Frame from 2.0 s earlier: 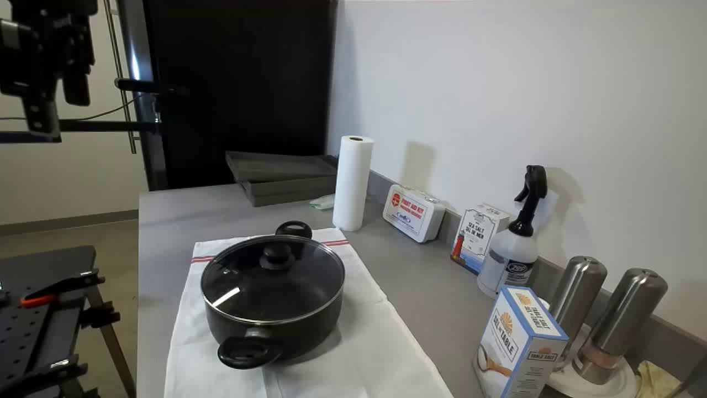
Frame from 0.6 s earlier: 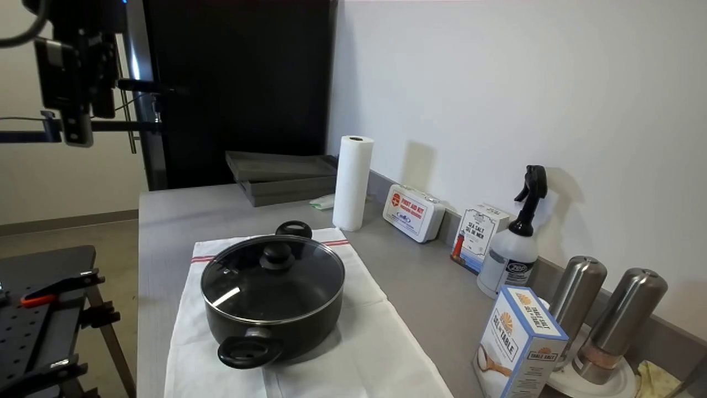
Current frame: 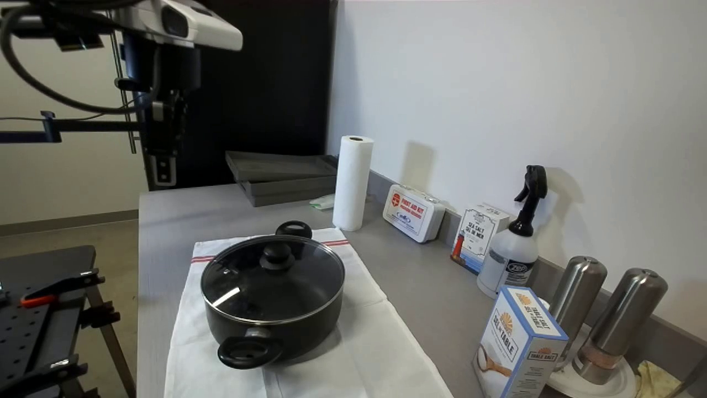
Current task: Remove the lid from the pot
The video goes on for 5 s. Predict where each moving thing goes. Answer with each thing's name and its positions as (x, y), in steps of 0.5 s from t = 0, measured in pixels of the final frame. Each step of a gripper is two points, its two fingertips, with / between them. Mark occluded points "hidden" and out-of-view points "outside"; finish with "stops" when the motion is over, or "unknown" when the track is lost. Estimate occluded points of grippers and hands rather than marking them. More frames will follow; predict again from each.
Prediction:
glass pot lid with black knob: (273, 276) (273, 276) (273, 276) (273, 276) (273, 276) (273, 276) (273, 277) (274, 277) (271, 270) (269, 262) (262, 249)
gripper: (166, 185)/(175, 162) (215, 208)/(216, 187) (247, 228)/(244, 206) (262, 246)/(256, 223) (270, 258)/(264, 234) (273, 264)/(267, 238) (273, 265)/(269, 241) (273, 265)/(270, 251) (273, 265)/(270, 251) (273, 253)/(270, 240) (265, 237)/(260, 226)

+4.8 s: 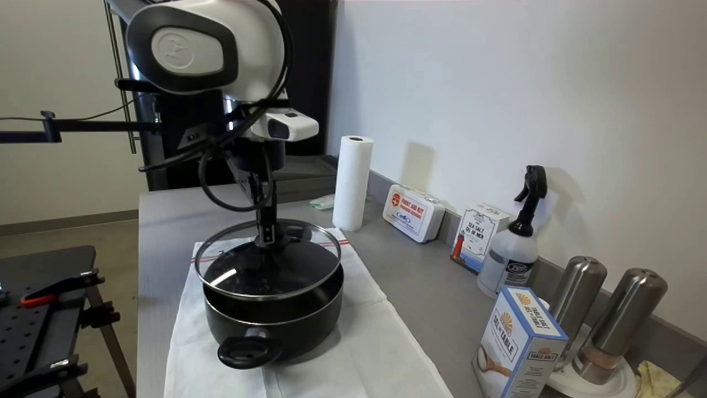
glass pot lid with black knob: (267, 258) (253, 237) (238, 219) (220, 212) (215, 217) (218, 226) (226, 235) (232, 242) (236, 248) stops
gripper: (268, 244)/(265, 232) (257, 224)/(251, 215) (241, 206)/(232, 199) (225, 198)/(214, 193) (220, 204)/(207, 200) (225, 213)/(212, 209) (234, 224)/(221, 219) (242, 232)/(229, 227) (243, 238)/(231, 232) stops

